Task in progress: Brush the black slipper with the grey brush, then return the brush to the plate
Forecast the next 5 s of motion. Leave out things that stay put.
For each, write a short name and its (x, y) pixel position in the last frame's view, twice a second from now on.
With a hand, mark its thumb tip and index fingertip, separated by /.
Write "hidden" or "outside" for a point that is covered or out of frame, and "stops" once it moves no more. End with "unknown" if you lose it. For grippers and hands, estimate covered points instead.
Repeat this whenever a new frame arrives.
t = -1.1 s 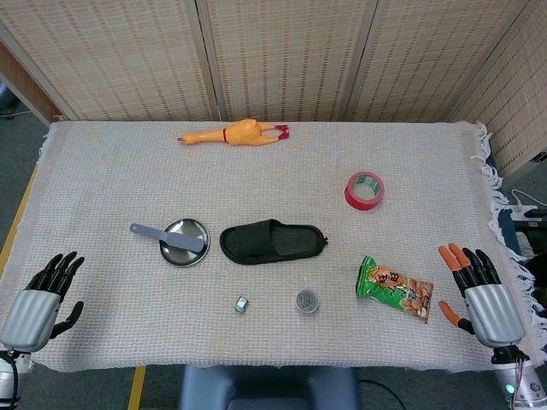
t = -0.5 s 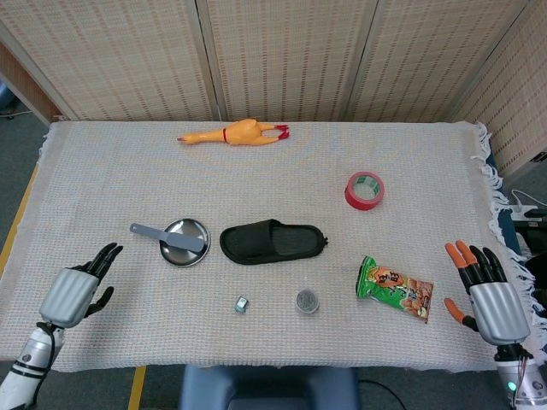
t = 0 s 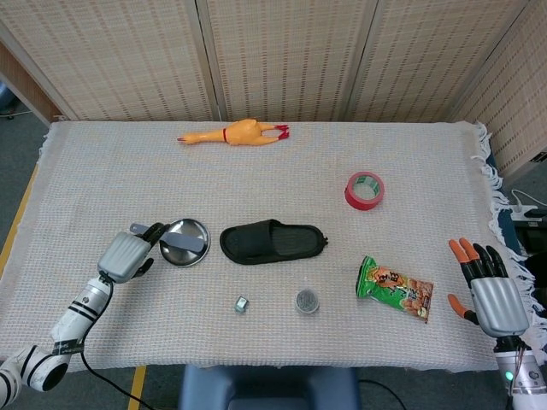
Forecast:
grey brush: (168, 237) (168, 237) (167, 238) (164, 239) (165, 240) (171, 234) (183, 228) (203, 231) (216, 235) (215, 240) (218, 243)
left robot hand: (151, 260)/(168, 225) (169, 255)/(188, 226) (175, 254)/(192, 229) (175, 251)/(188, 231) (176, 250)/(187, 231) (183, 245)/(193, 224) (197, 238)/(206, 217) (216, 241)/(227, 220) (225, 248)/(238, 223) (224, 255)/(237, 227) (230, 257)/(240, 232)
right robot hand: (450, 296)/(450, 241) (450, 297)/(450, 242) (449, 299)/(448, 244) (448, 300)/(447, 246) (437, 289)/(430, 238) (380, 253)/(359, 220) (339, 257)/(315, 233) (329, 262)/(305, 241) (331, 261)/(306, 242) (335, 260)/(308, 242) (337, 259)/(309, 238)

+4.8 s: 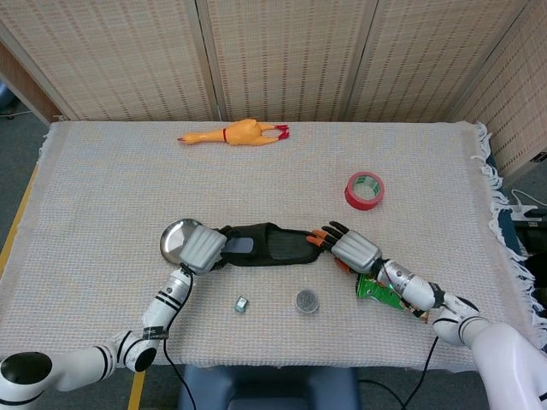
grey brush: (215, 243) (222, 243) (218, 238) (232, 241) (235, 240) (232, 242) (233, 241) (220, 236) (187, 234) (171, 240) (169, 237)
black slipper: (268, 245) (271, 244) (274, 242) (275, 243) stops
left robot hand: (227, 258)/(237, 232) (234, 256)/(244, 232) (230, 251)/(238, 228) (243, 253)/(253, 233) (246, 252)/(256, 232) (243, 255)/(253, 234) (245, 254)/(254, 234) (232, 250)/(241, 228) (201, 245)/(208, 223) (190, 249)/(194, 228) (191, 248)/(196, 223)
right robot hand: (336, 260)/(308, 238) (339, 259)/(311, 237) (340, 257)/(312, 235) (341, 258)/(313, 235) (343, 255)/(315, 233) (343, 254)/(315, 232) (344, 253)/(317, 231) (344, 252)/(317, 229) (352, 261)/(321, 219) (364, 249)/(339, 198) (372, 242)/(349, 188)

